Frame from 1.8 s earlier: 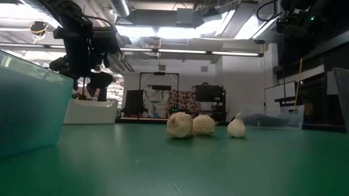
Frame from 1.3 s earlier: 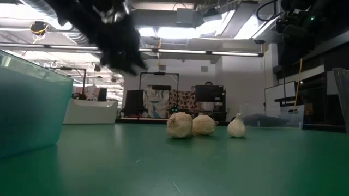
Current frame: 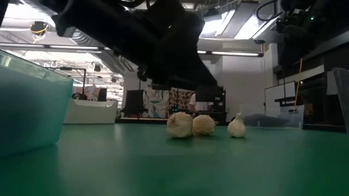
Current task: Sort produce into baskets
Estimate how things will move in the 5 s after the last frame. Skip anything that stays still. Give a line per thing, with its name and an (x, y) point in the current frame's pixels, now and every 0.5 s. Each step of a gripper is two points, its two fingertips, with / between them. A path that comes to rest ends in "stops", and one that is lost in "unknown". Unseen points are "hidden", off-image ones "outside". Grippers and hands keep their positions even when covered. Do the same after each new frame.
large round garlic bulb: (179, 125) (179, 125) (179, 125) (178, 125) (173, 124) (171, 124) (171, 91) (137, 76) (93, 67) hidden hidden
robot's left gripper: (197, 87)/(215, 85) (191, 99)/(208, 98) (189, 106)/(208, 101) (179, 124)/(196, 127) (172, 127)/(187, 134) (176, 133)/(185, 137) (181, 107)/(188, 107) (139, 47)/(146, 47) (93, 71)/(100, 74) (93, 95)/(100, 98) (88, 95)/(100, 101)

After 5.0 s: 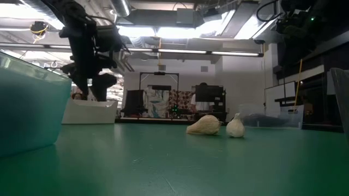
elongated beige garlic bulb: (204, 125) (204, 125) (204, 125) (204, 125) (204, 125) (204, 125) (196, 102) (181, 65) (113, 63) (92, 95) hidden
robot's left gripper: (88, 95)/(100, 101) (157, 46)/(162, 37) (190, 41)/(191, 31) (214, 81)/(216, 77) (214, 118)/(215, 118) (211, 133)/(213, 133) (212, 128)/(214, 126) (191, 74)/(195, 71) (121, 65)/(127, 66) (94, 84)/(103, 88) (107, 90)/(117, 92)

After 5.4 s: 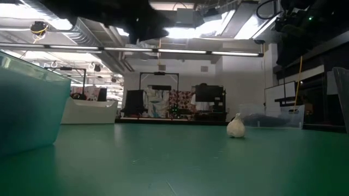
small white garlic bulb: (236, 127) (236, 127) (236, 127) (236, 127) (236, 127) hidden (235, 125) (208, 83) (155, 66) (115, 74) (98, 92)
robot's left gripper: (170, 35)/(173, 27) (206, 61)/(209, 54) (233, 91)/(238, 89) (231, 108)/(237, 107) (239, 118)/(246, 118) (245, 136)/(254, 137) (247, 131)/(251, 131) (227, 86)/(232, 83) (163, 67)/(167, 67) (114, 81)/(119, 82) (101, 88)/(107, 89)

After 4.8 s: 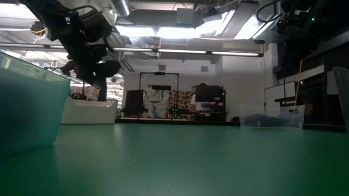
small white garlic bulb: (98, 83) (99, 101) hidden hidden hidden hidden hidden hidden hidden hidden hidden
robot's left gripper: (101, 88)/(107, 88) (100, 89)/(110, 92) (111, 67)/(123, 62) (110, 10)/outside (103, 10)/outside (94, 19)/outside (92, 32)/(78, 10) (86, 35)/(71, 13) (86, 39)/(72, 19) (86, 43)/(72, 23) (86, 43)/(72, 23)
robot's right gripper: (284, 70)/(289, 72) (284, 70)/(289, 72) (284, 70)/(289, 72) (292, 13)/(282, 30) (280, 24)/(269, 42) (285, 27)/(269, 46) (284, 39)/(269, 56) (283, 58)/(270, 73) (280, 64)/(268, 77) (277, 66)/(267, 78) (277, 66)/(267, 78)

